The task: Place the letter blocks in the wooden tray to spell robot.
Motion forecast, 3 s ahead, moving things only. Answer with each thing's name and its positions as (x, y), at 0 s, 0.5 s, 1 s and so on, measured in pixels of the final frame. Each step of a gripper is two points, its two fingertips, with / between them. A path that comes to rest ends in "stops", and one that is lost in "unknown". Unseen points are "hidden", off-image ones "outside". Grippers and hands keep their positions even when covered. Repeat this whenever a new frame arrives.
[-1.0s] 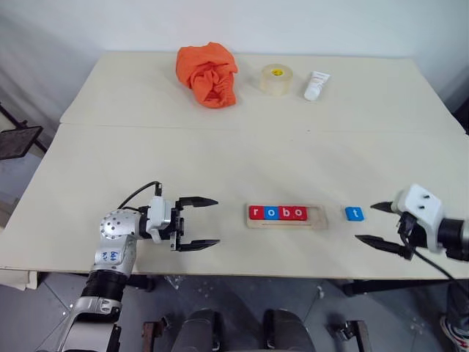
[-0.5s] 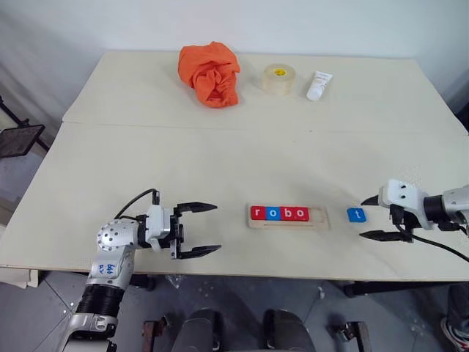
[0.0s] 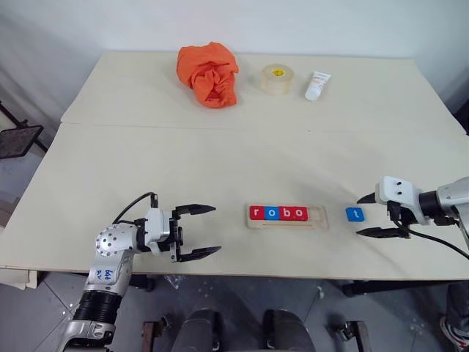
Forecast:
blue letter t block: (355, 214) (349, 211) (327, 199) (320, 213) stops
left gripper: (216, 208)/(221, 247) (218, 205)/(223, 244) (221, 203)/(228, 241) (221, 204)/(229, 241) (221, 202)/(229, 240) (212, 198)/(220, 235) (201, 193)/(210, 229)
right gripper: (356, 202)/(356, 232) (352, 205)/(351, 219) (330, 194)/(329, 208) (323, 205)/(323, 221) (320, 205)/(320, 224) (343, 204)/(343, 232) (374, 205)/(370, 238)

